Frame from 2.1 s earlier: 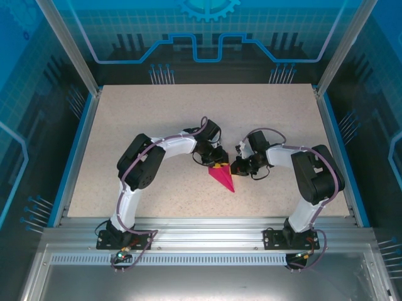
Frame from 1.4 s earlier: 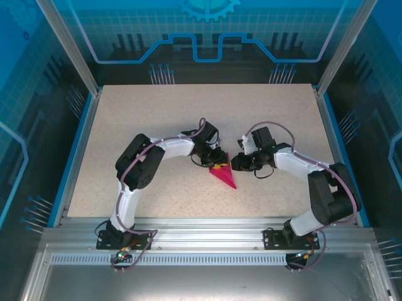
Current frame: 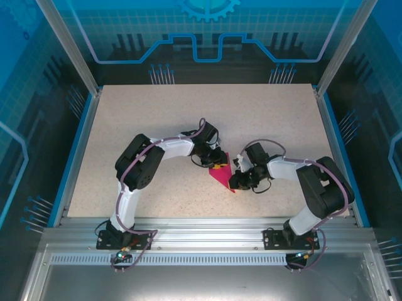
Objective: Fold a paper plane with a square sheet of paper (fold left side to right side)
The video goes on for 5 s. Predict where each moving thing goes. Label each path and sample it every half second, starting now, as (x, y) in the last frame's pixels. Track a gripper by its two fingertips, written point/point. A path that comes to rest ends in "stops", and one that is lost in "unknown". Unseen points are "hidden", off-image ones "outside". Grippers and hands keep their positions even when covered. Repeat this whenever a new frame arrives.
robot's left gripper: (221, 167)/(226, 165) (222, 168)/(226, 166) (222, 168)/(226, 166) (222, 168)/(227, 166) (219, 165)/(223, 163) (214, 158)/(219, 156) (202, 147)/(207, 145) (224, 174)/(228, 173) (225, 178)/(230, 177) (225, 178)/(229, 176) (219, 162)/(223, 160)

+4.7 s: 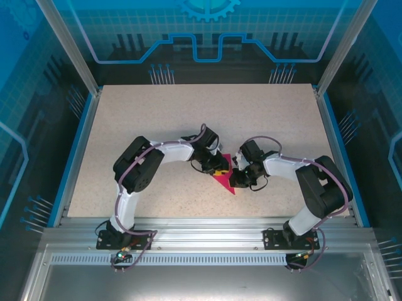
pink folded paper: (222, 170) (222, 170) (223, 170) (224, 170) (224, 170) (224, 170) (225, 162) (225, 147) (223, 139) (225, 135) (227, 135)
robot's left gripper: (223, 173)/(227, 172) (217, 158)/(221, 156) (196, 138)/(202, 135) (205, 165)/(212, 162) (213, 167)/(221, 163) (220, 163)/(227, 160) (226, 158)/(227, 158) (225, 130)/(227, 130) (226, 128)/(228, 127) (227, 122)/(229, 121) (228, 122)/(230, 122)
robot's right gripper: (231, 187)/(232, 187) (231, 186)/(232, 187) (230, 185)/(233, 185) (233, 170)/(242, 170) (233, 172)/(240, 172) (235, 172)/(240, 173) (239, 163)/(248, 166) (240, 150)/(244, 154) (231, 154)/(233, 157) (227, 156)/(229, 160) (228, 152)/(228, 155)

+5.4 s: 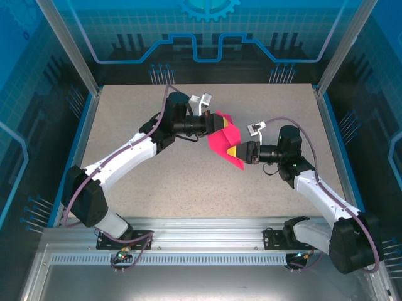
pink folded paper: (225, 139) (227, 140) (224, 146) (221, 153) (219, 159) (218, 161) (218, 162) (221, 163) (225, 164) (228, 168) (230, 167)
robot's left gripper: (226, 125)/(228, 124) (225, 127)/(228, 125) (205, 133)/(213, 130) (158, 139)/(172, 134) (145, 142)/(161, 136) (151, 149)/(169, 142) (192, 164)/(205, 157) (213, 159)/(221, 154) (221, 157)/(222, 157) (222, 162)/(223, 162) (224, 160)/(224, 160)
robot's right gripper: (229, 152)/(229, 153) (230, 154)/(231, 155) (233, 159)/(235, 159) (236, 155)/(239, 152) (228, 162)/(228, 159) (222, 187)/(230, 167) (231, 170)/(250, 163) (237, 164)/(251, 165) (236, 162)/(245, 164) (235, 157)/(242, 160) (234, 158)/(237, 161)

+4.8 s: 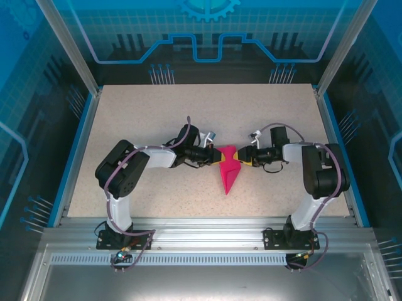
pink folded paper: (229, 167) (231, 167) (229, 172) (229, 173) (228, 175) stops
robot's left gripper: (224, 160)/(224, 160) (224, 161)/(225, 161) (215, 166)/(221, 163) (219, 170)/(225, 169) (226, 183)/(231, 182) (223, 185)/(228, 185) (223, 185)/(228, 185) (224, 185)/(227, 185) (223, 183)/(227, 183) (222, 192)/(230, 194) (221, 188)/(229, 190)
robot's right gripper: (234, 158)/(239, 161) (235, 159)/(236, 160) (236, 163)/(237, 163) (235, 164)/(235, 164) (235, 165)/(235, 166) (234, 167)/(238, 169) (233, 176)/(237, 179) (231, 179)/(232, 180) stops

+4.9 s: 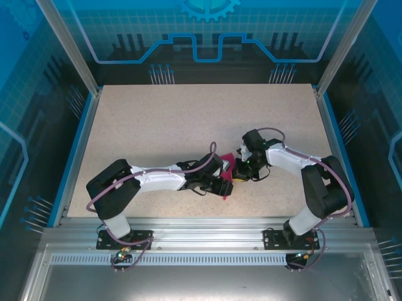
robot's left gripper: (222, 189)/(230, 191) (218, 179)/(224, 180) (219, 178)/(224, 178) (219, 179)/(223, 180) (219, 179)/(222, 180) (216, 167)/(221, 167) (216, 172)/(221, 172) (217, 169)/(218, 169) (218, 170)/(219, 170) (217, 170)/(217, 170) (209, 170)/(214, 170)
robot's right gripper: (233, 179)/(233, 179) (233, 180)/(233, 180) (232, 179)/(233, 180) (229, 172)/(235, 175) (232, 168)/(241, 172) (230, 171)/(240, 175) (233, 169)/(243, 173) (231, 165)/(240, 168) (228, 161)/(235, 164) (230, 163)/(232, 164) (234, 166)/(234, 166)

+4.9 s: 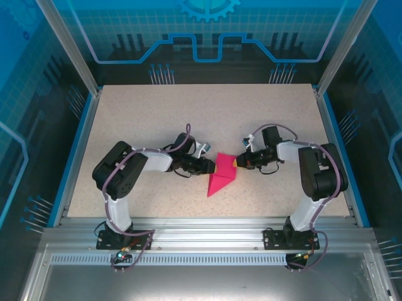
robot's left gripper: (212, 172)/(216, 171) (207, 162)/(213, 163) (217, 186)/(225, 190) (216, 184)/(226, 192) (216, 181)/(225, 191) (214, 181)/(222, 189) (215, 184)/(220, 188) (219, 184)/(220, 185) (219, 179)/(220, 179) stops
robot's right gripper: (234, 165)/(234, 165) (234, 167)/(234, 167) (234, 166)/(234, 166) (234, 164)/(234, 164) (234, 164)/(234, 164) (233, 165)/(233, 165) (233, 165)/(234, 166) (234, 158)/(242, 162) (238, 160)/(249, 164) (230, 164)/(241, 167) (225, 166)/(234, 169)

